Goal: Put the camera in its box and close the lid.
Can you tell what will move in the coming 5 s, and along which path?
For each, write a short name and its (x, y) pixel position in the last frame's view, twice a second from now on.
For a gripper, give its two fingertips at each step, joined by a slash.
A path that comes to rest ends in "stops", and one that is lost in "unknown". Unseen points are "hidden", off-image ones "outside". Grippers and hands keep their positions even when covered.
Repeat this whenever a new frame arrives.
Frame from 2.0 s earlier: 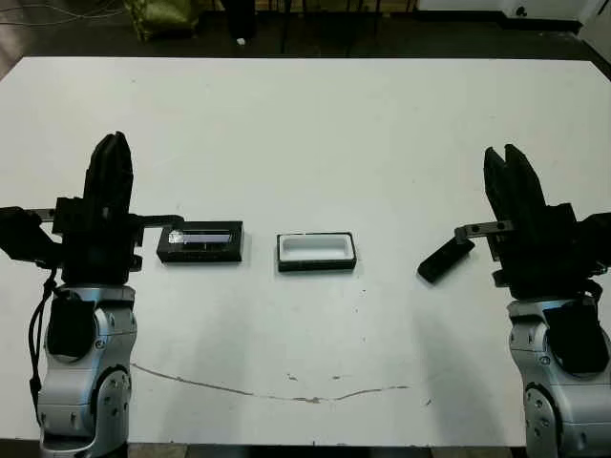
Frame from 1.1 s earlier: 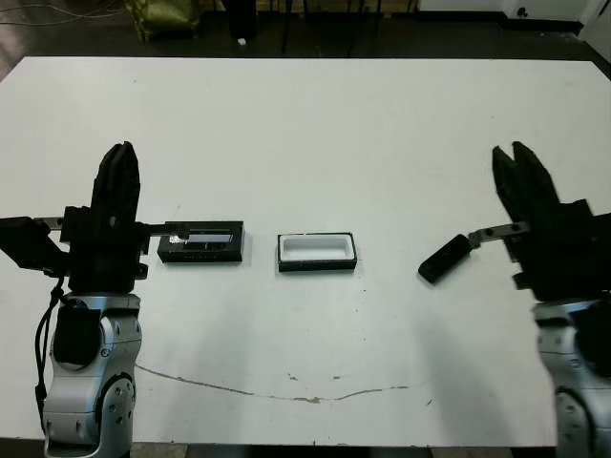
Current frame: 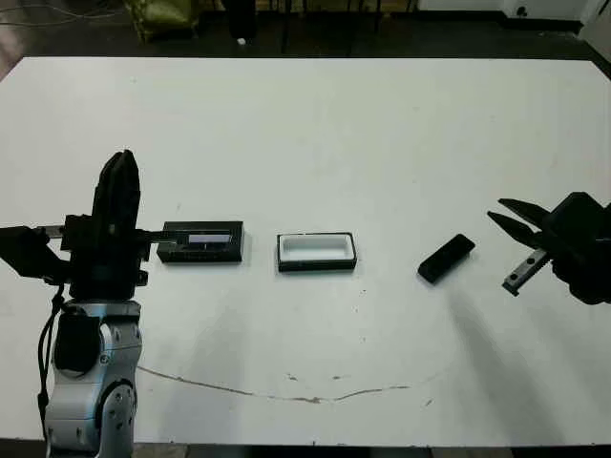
small black camera: (446, 259) (446, 259) (446, 259) (446, 259) (446, 259) (445, 258) (440, 256) (429, 253) (415, 250) (409, 249) (409, 249)
right gripper: (487, 213)/(498, 199) (492, 233)/(500, 220) (473, 260)/(476, 247) (476, 271)/(479, 259) (486, 275)/(488, 264) (474, 266)/(477, 255) (461, 253)/(464, 243) (438, 241)/(442, 232) (410, 232)/(413, 223) (401, 222)/(404, 213) (414, 196)/(421, 186)

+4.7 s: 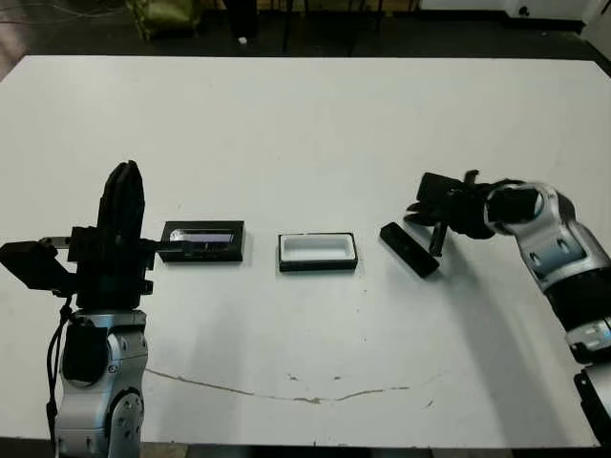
right gripper: (403, 219)/(407, 209) (421, 180)/(430, 171) (421, 210)/(445, 186) (409, 250)/(457, 205) (394, 258)/(451, 207) (397, 262)/(453, 216) (397, 267)/(451, 223) (395, 273)/(448, 230) (393, 277)/(445, 235) (391, 281)/(441, 241) (395, 280)/(435, 248)

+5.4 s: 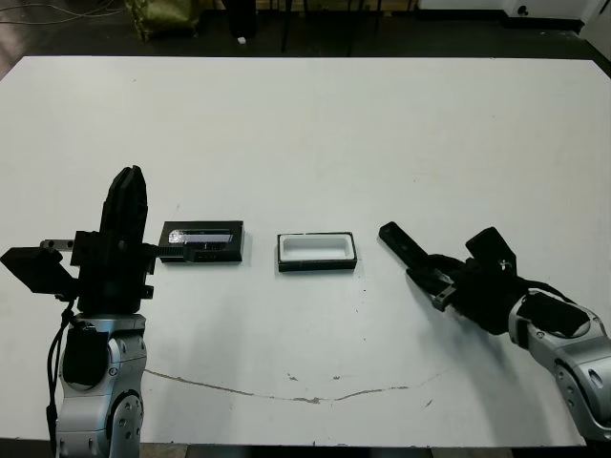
small black camera: (406, 249) (409, 241) (406, 194) (379, 184) (338, 215) (324, 237) (321, 238) (321, 236) (320, 241) (317, 243) (313, 245)
right gripper: (407, 270)/(427, 255) (411, 263)/(432, 246) (411, 219)/(431, 201) (390, 207)/(402, 186) (356, 230)/(358, 205) (346, 247)/(343, 223) (343, 248)/(338, 223) (343, 246)/(338, 221) (342, 250)/(336, 227) (339, 252)/(333, 229) (336, 254)/(329, 231)

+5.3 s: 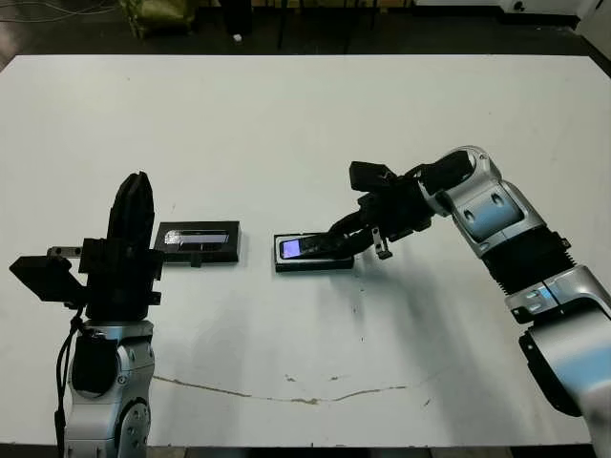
left gripper: (134, 174)/(143, 172) (134, 174)/(143, 172) (134, 174)/(144, 173) (134, 175)/(143, 173) (108, 148)/(119, 147) (148, 99)/(157, 106) (185, 154)/(192, 164) (190, 182)/(193, 190) (188, 192)/(191, 201) (186, 203)/(188, 212) (171, 219)/(171, 229)
right gripper: (334, 256)/(327, 233) (329, 256)/(323, 232) (319, 260)/(312, 206) (328, 192)/(347, 143) (426, 188)/(442, 168) (450, 215)/(466, 204) (446, 212)/(461, 202) (445, 214)/(460, 204) (442, 216)/(457, 206) (438, 219)/(453, 208) (436, 219)/(452, 208)

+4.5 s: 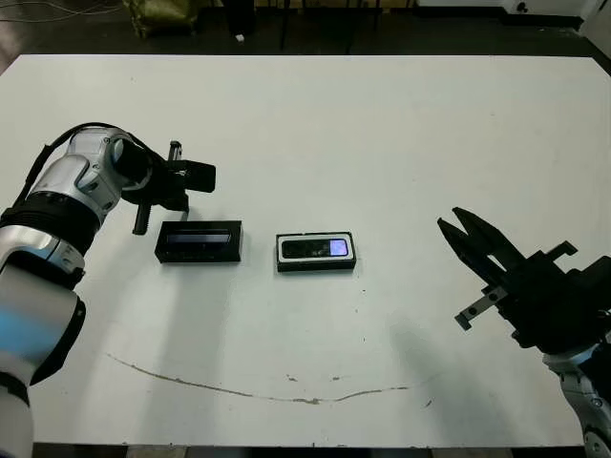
black box lid: (200, 241) (199, 243) (200, 260) (206, 268) (212, 276) stops
left gripper: (186, 203)/(188, 212) (171, 219)/(171, 229) (170, 245)/(168, 256) (176, 243)/(172, 253) (182, 240)/(176, 250) (153, 225)/(166, 236) (124, 210)/(156, 222) (144, 228)/(202, 261) (159, 241)/(231, 287) (165, 247)/(234, 294) (168, 255)/(234, 299)
right gripper: (438, 219)/(453, 208) (436, 219)/(452, 208) (437, 220)/(452, 210) (437, 222)/(452, 211) (437, 223)/(453, 212) (438, 231)/(452, 221) (438, 239)/(452, 231) (438, 242)/(452, 234) stops

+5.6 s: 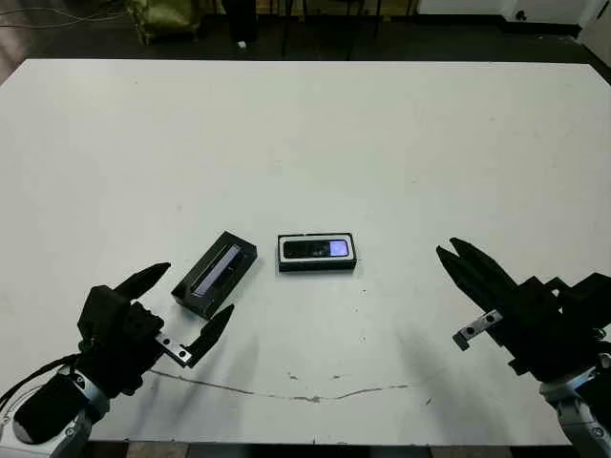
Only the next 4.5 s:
black box lid: (214, 276) (214, 276) (214, 276) (214, 276) (215, 275) (219, 274) (221, 264) (215, 194) (251, 191) (260, 204)
left gripper: (171, 263)/(234, 304) (174, 268)/(236, 304) (176, 273)/(237, 306) (175, 280)/(235, 311) (178, 280)/(235, 308) (185, 286)/(227, 301) (186, 276)/(228, 292) (175, 199)/(216, 228) (213, 185)/(243, 221) (225, 193)/(248, 229)

